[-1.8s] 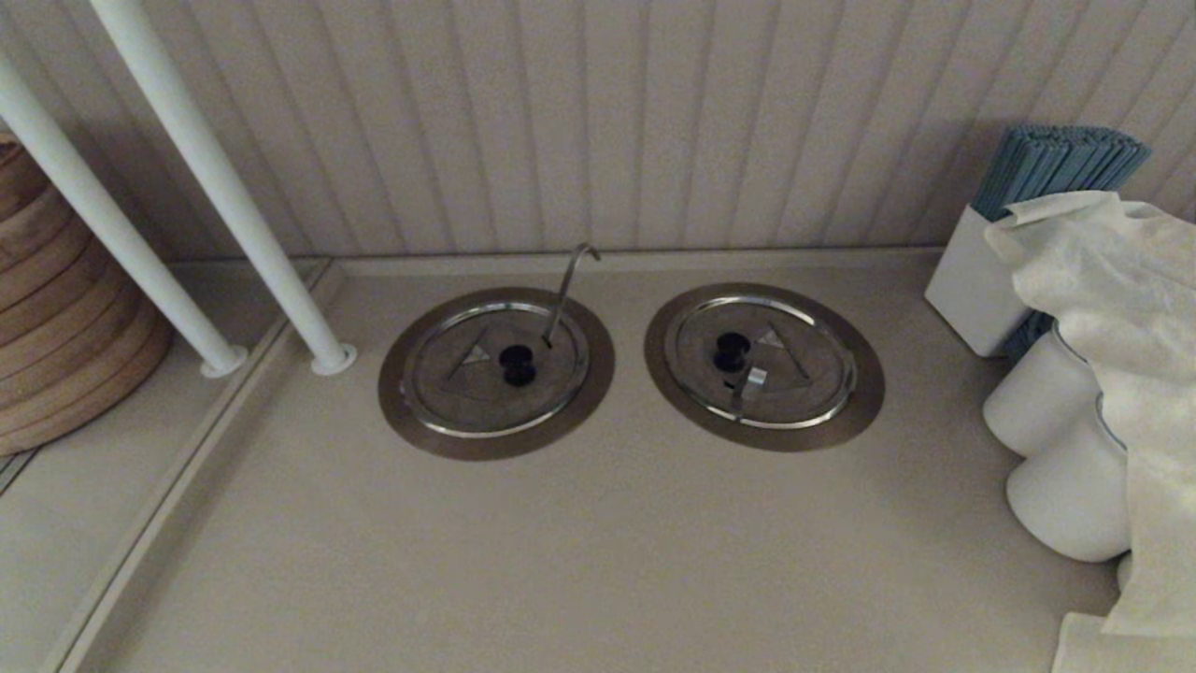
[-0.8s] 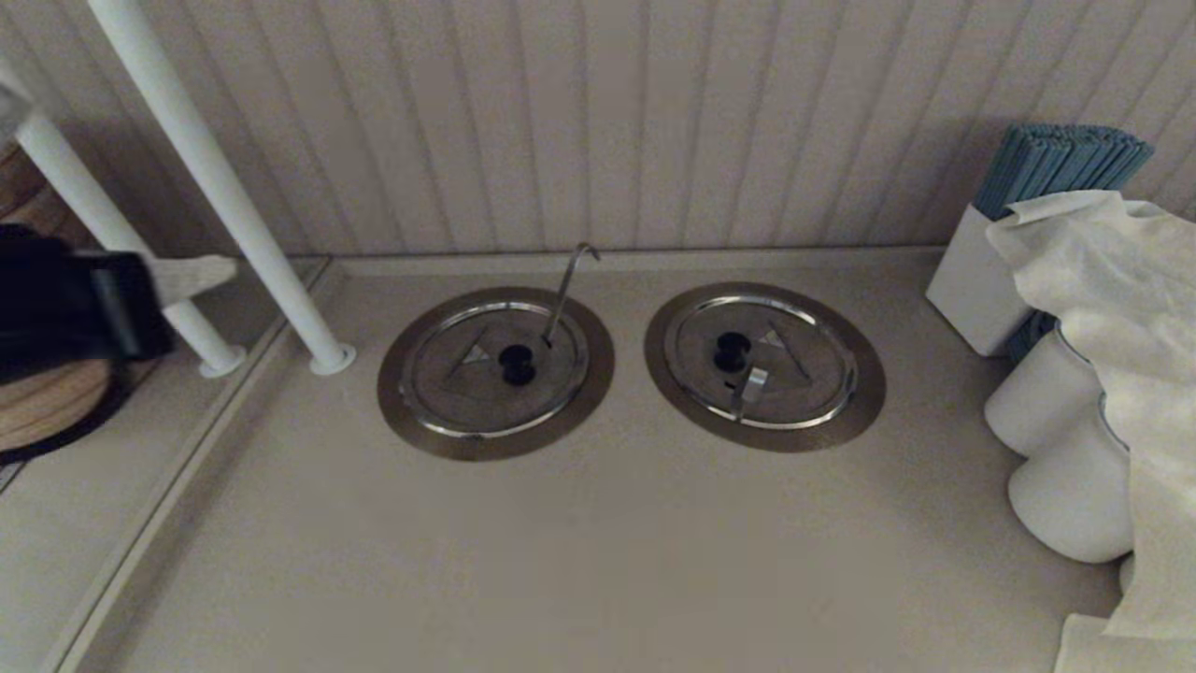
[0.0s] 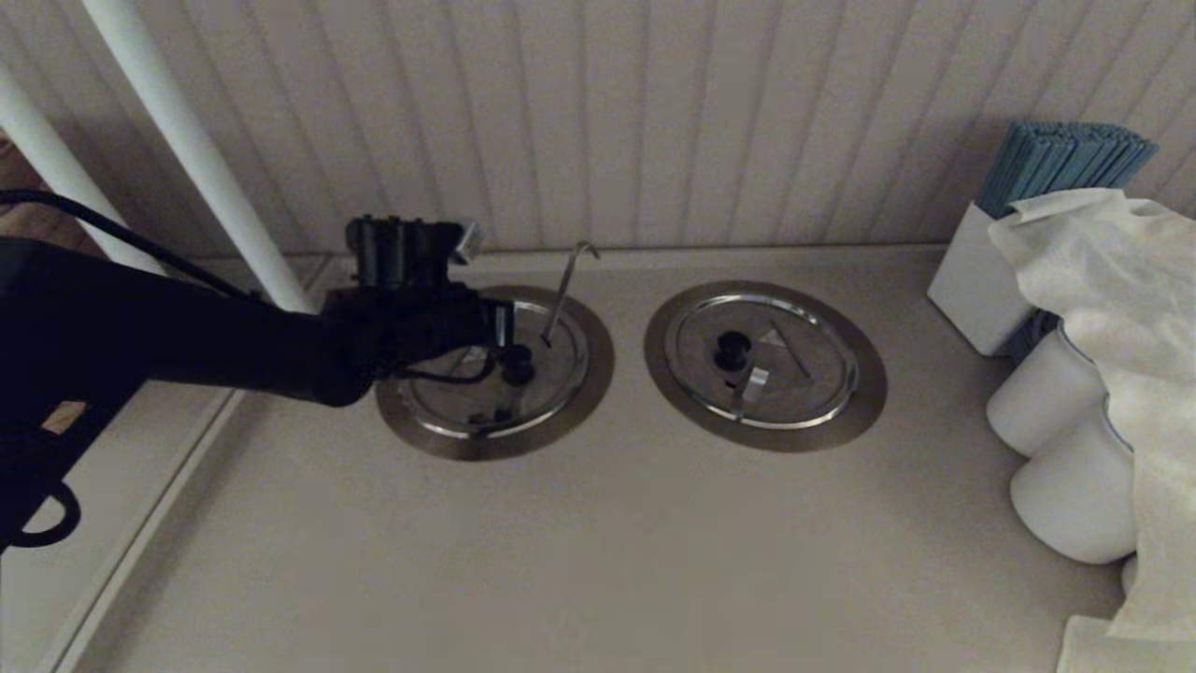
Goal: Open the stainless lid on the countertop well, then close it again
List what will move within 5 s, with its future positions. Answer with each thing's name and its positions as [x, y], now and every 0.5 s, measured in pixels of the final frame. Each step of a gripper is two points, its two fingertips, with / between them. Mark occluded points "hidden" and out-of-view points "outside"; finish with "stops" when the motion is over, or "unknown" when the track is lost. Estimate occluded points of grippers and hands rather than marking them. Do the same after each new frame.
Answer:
hinged stainless lid with black knob: [499, 361] [499, 361] [499, 361] [499, 361] [499, 361] [499, 361] [499, 361] [497, 357] [491, 351] [482, 345] [474, 341]
robot's left gripper: [522, 310]/[527, 311] [509, 321]/[553, 329] [485, 329]/[547, 337] [486, 344]/[556, 349] [494, 359]/[563, 361] [485, 370]/[554, 372] [474, 370]/[542, 372] [470, 356]/[539, 359] [463, 337]/[536, 338] [446, 320]/[520, 319] [424, 306]/[499, 302]

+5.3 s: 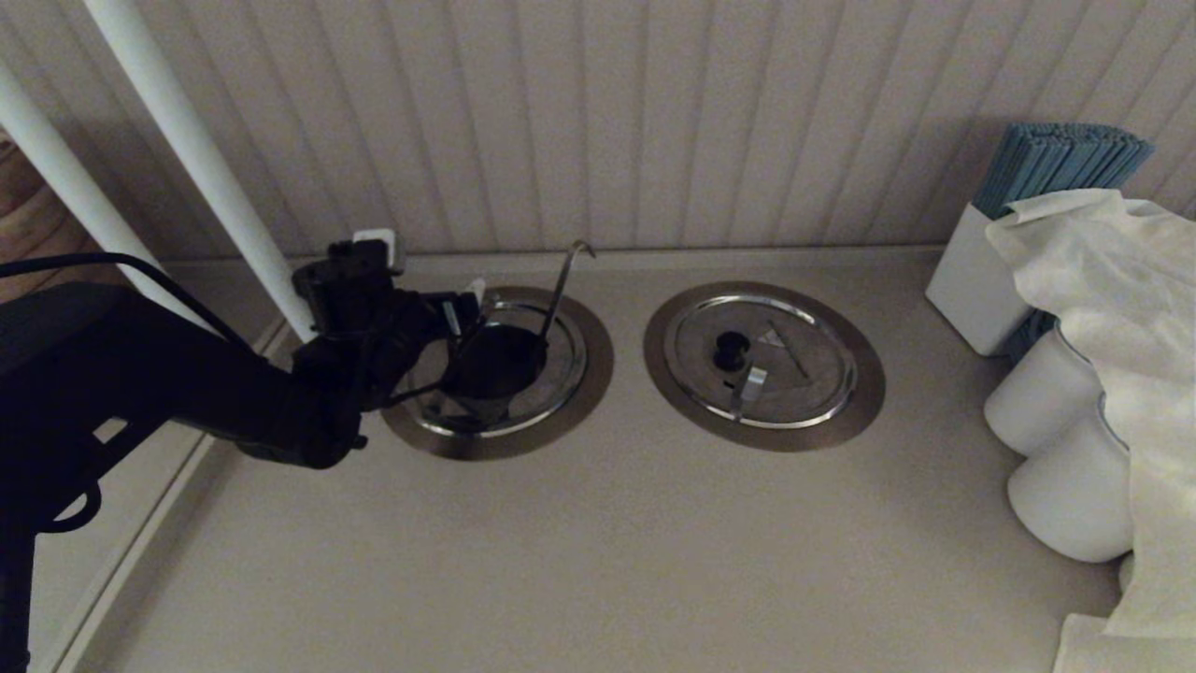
hinged stainless lid with black knob: [469, 338] [499, 361] [499, 361] [499, 361] [499, 361] [499, 361] [498, 359] [488, 348] [484, 346] stops
robot's left gripper: [410, 298]/[486, 293] [385, 285]/[461, 278] [438, 312]/[512, 310] [470, 341]/[542, 343] [485, 357]/[555, 361] [475, 364]/[546, 374] [465, 360]/[536, 369] [455, 335]/[529, 339] [440, 320]/[514, 323] [437, 318]/[510, 320] [430, 312]/[504, 312]

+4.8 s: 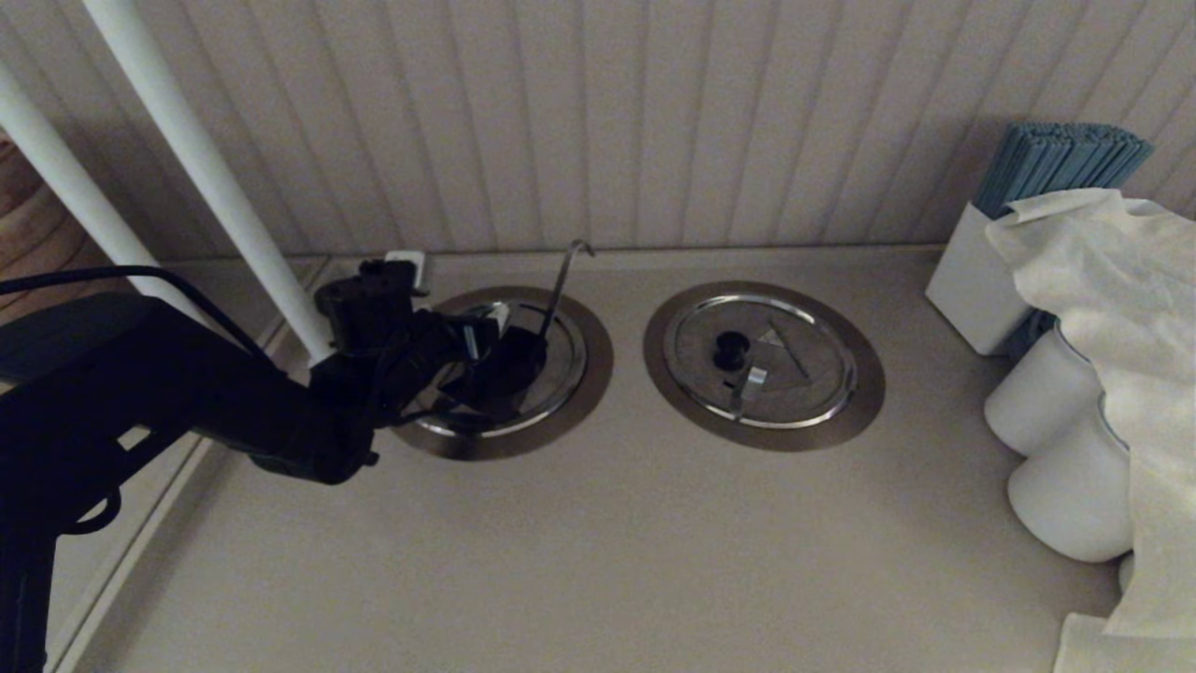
hinged stainless lid with black knob: [478, 342] [472, 340] [467, 338] [465, 338] [463, 337] [457, 336] [446, 335] [439, 338] [432, 342] [426, 345] [420, 346]
robot's left gripper: [434, 314]/[508, 315] [427, 312]/[500, 313] [415, 307]/[488, 306] [404, 302]/[477, 300] [397, 302]/[470, 299] [391, 302]/[464, 299] [380, 300]/[453, 296] [364, 285]/[438, 277] [343, 261]/[419, 250] [350, 251]/[428, 237] [414, 282]/[489, 273]

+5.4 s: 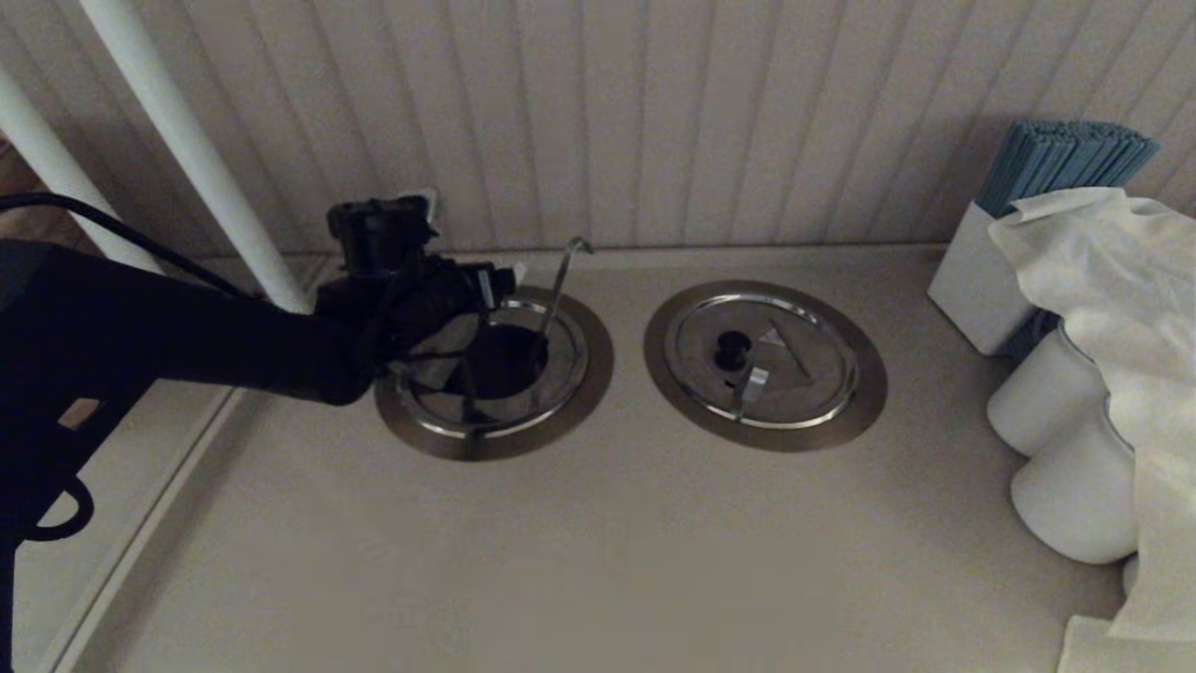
metal ladle with hooked handle: [553, 310] [553, 310] [553, 310] [553, 310] [551, 309] [532, 304] [521, 295] [512, 294] [486, 295] [471, 289] [480, 285]
robot's left gripper: [460, 275]/[535, 272] [510, 286]/[573, 293] [528, 291]/[588, 302] [538, 296]/[598, 307] [540, 289]/[598, 299] [564, 290]/[569, 291] [550, 274]/[553, 274] [548, 280]/[552, 280] [525, 287]/[528, 287] [508, 291]/[512, 291] [513, 266]/[517, 266]

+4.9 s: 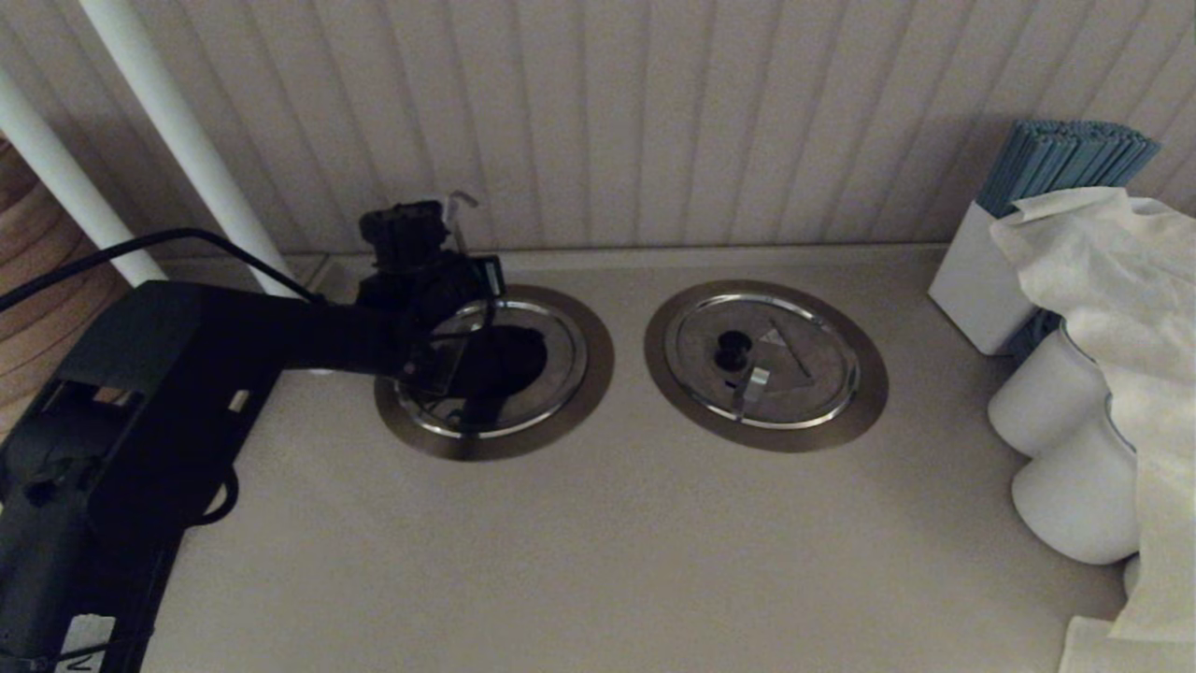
metal ladle with hooked handle: [469, 280] [511, 296] [509, 298] [490, 301] [501, 298] [521, 300] [542, 303] [540, 308] [516, 303] stops
robot's left gripper: [505, 264]/[508, 264] [541, 282]/[545, 281] [548, 287]/[552, 286] [524, 297]/[528, 298] [530, 280]/[534, 280] [546, 289]/[550, 290] [539, 288]/[570, 292] [521, 279]/[575, 284] [476, 256]/[540, 255] [493, 261]/[559, 259] [526, 285]/[594, 286]

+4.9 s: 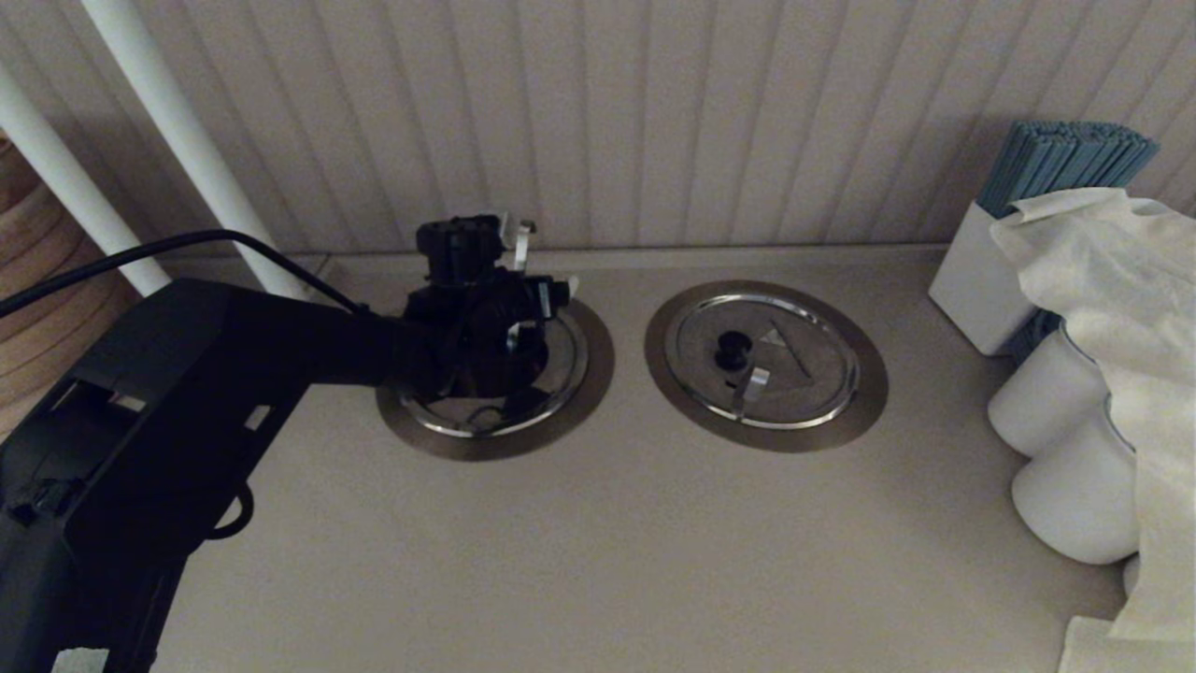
metal ladle with hooked handle: [516, 303] [526, 305] [535, 307] stops
robot's left gripper: [524, 282]/[591, 283] [530, 290]/[597, 292] [537, 297]/[605, 300] [554, 308]/[623, 313] [553, 303]/[622, 308] [534, 296]/[603, 301] [478, 272]/[547, 274] [385, 274]/[455, 244] [353, 330]/[420, 277] [376, 361]/[443, 313] [382, 367]/[448, 320]

